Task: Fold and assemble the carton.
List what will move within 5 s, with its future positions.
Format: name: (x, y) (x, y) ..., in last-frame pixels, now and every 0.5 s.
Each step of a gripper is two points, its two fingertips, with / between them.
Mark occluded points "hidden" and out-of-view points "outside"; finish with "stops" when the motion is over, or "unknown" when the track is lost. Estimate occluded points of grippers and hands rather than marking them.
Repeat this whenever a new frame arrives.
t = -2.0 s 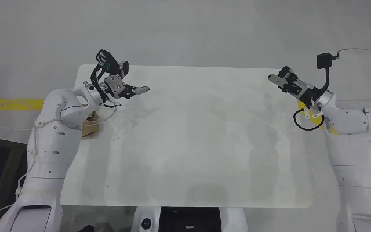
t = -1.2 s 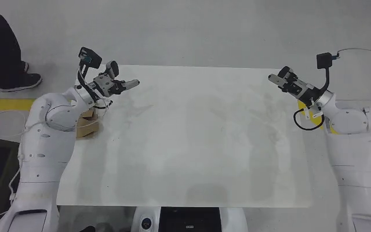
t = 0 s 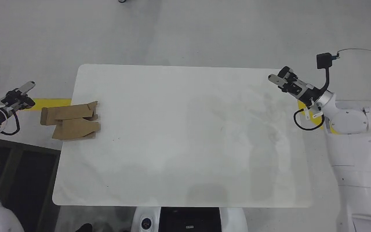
brown cardboard carton: (72, 120) (72, 120) (74, 115) (76, 110) (80, 95) (115, 87) (146, 97) (161, 113) (172, 125) (179, 132) (180, 133)
robot's left gripper: (29, 100)/(31, 83) (32, 124)/(37, 103) (50, 124)/(52, 105) (56, 107)/(56, 106) (50, 77)/(50, 77) (91, 59)/(90, 59) (136, 73)/(136, 73) (156, 88)/(156, 88) (174, 101)/(174, 101) (180, 105)/(180, 105) (182, 105)/(182, 105)
robot's right gripper: (270, 78)/(277, 71) (270, 78)/(277, 71) (270, 78)/(277, 71) (270, 78)/(277, 71) (270, 78)/(277, 71) (270, 78)/(277, 71) (270, 78)/(277, 71) (248, 99)/(249, 90) (215, 114)/(213, 103) (201, 127)/(197, 112) (191, 129)/(189, 121)

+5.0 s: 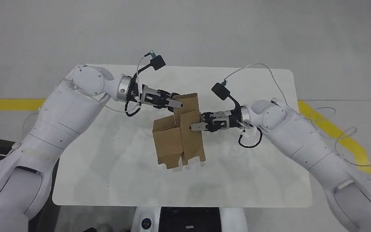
brown cardboard carton: (180, 133) (179, 128) (199, 101) (202, 100) (204, 100) (205, 103) (202, 119) (199, 135) (196, 147) (195, 141) (195, 147)
robot's left gripper: (182, 105)/(182, 105) (179, 96)/(181, 100) (162, 88)/(164, 96) (170, 102)/(172, 106) (181, 107)/(184, 108) (183, 109)/(183, 109) (174, 121)/(174, 121) (173, 148)/(173, 148) (173, 148)/(173, 148) (173, 140)/(173, 140) (173, 148)/(173, 148)
robot's right gripper: (191, 129)/(189, 121) (190, 125)/(190, 125) (211, 99)/(211, 99) (214, 97)/(214, 97) (215, 97)/(215, 97) (221, 95)/(219, 95) (243, 102)/(237, 100) (236, 117)/(232, 109) (233, 120)/(229, 112) (233, 120)/(229, 112) (228, 127)/(224, 119)

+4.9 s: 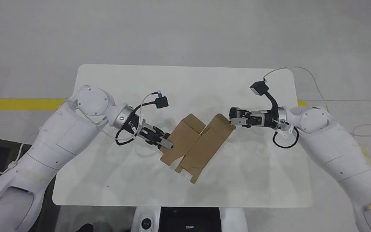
brown cardboard carton: (195, 146) (196, 149) (196, 150) (194, 147) (200, 122) (198, 111) (194, 111) (191, 114) stops
robot's left gripper: (173, 147)/(173, 147) (174, 150)/(174, 150) (175, 149)/(175, 149) (175, 144)/(175, 144) (167, 110)/(170, 107) (171, 110)/(176, 101) (168, 110)/(172, 100) (168, 105)/(170, 94) (168, 105)/(171, 92) (172, 104)/(174, 102) (172, 107)/(174, 103)
robot's right gripper: (232, 123)/(227, 115) (220, 138)/(217, 129) (213, 140)/(212, 135) (210, 137)/(210, 136) (221, 116)/(220, 116) (212, 108)/(212, 108) (214, 110)/(214, 110) (207, 113)/(207, 113) stops

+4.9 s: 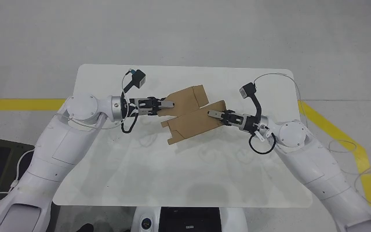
brown cardboard carton: (191, 114) (191, 114) (189, 121) (187, 127) (185, 132) (185, 132) (185, 132) (188, 130) (189, 130) (191, 129) (192, 128)
robot's left gripper: (172, 106)/(174, 104) (172, 105)/(172, 105) (171, 104)/(171, 104) (176, 114)/(176, 114) (178, 128)/(178, 128) (178, 126)/(178, 126) (178, 126)/(178, 126) (176, 126)/(176, 126) (177, 126)/(177, 126) (175, 125)/(175, 124) (174, 125)/(166, 117)
robot's right gripper: (208, 112)/(208, 112) (208, 112)/(208, 112) (220, 105)/(221, 106) (228, 129)/(215, 120) (217, 125)/(204, 120) (212, 123)/(199, 124) (203, 126)/(191, 127) (206, 120)/(193, 124) (195, 124)/(190, 125) (192, 125)/(191, 125) (194, 121)/(194, 121)

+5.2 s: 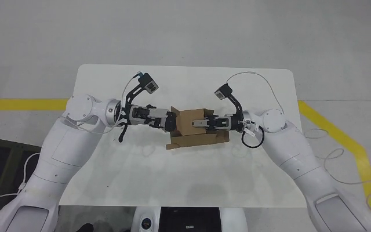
brown cardboard carton: (193, 128) (192, 129) (192, 129) (194, 132) (192, 136) (192, 132) (197, 116) (196, 115) (196, 110) (197, 106) (198, 104)
robot's left gripper: (176, 123)/(166, 112) (184, 122)/(182, 117) (186, 123)/(190, 123) (177, 116)/(177, 109) (176, 115)/(176, 108) (175, 113)/(175, 107) (177, 119)/(178, 116) (174, 113)/(172, 108) (177, 118)/(178, 113) (182, 125)/(183, 121) (188, 126)/(189, 127)
robot's right gripper: (192, 124)/(192, 124) (190, 125)/(190, 125) (190, 125)/(190, 125) (195, 124)/(195, 124) (189, 133)/(188, 133) (191, 127)/(190, 127) (197, 111)/(197, 111) (194, 113)/(194, 113) (196, 104)/(196, 104) (196, 99)/(196, 99) (196, 98)/(196, 98)

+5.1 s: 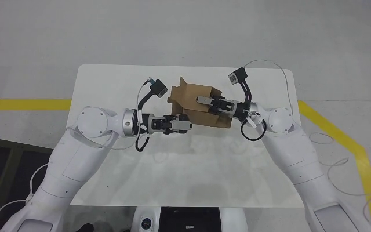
brown cardboard carton: (198, 104) (198, 103) (197, 103) (195, 103) (192, 104) (191, 102) (205, 106) (209, 108) (208, 108) (205, 110) (202, 111)
robot's left gripper: (188, 124)/(190, 125) (188, 121)/(189, 121) (188, 121)/(189, 121) (187, 126)/(188, 124) (189, 126)/(189, 121) (187, 125)/(186, 120) (167, 112)/(166, 105) (161, 114)/(170, 106) (170, 119)/(183, 114) (173, 116)/(186, 111) (174, 115)/(185, 108)
robot's right gripper: (196, 99)/(196, 99) (197, 98)/(197, 98) (197, 98)/(197, 98) (194, 100)/(194, 100) (190, 103)/(190, 103) (190, 101)/(190, 101) (204, 103)/(204, 103) (209, 104)/(209, 105) (208, 105)/(208, 105) (202, 109)/(202, 109) (200, 112)/(199, 112)

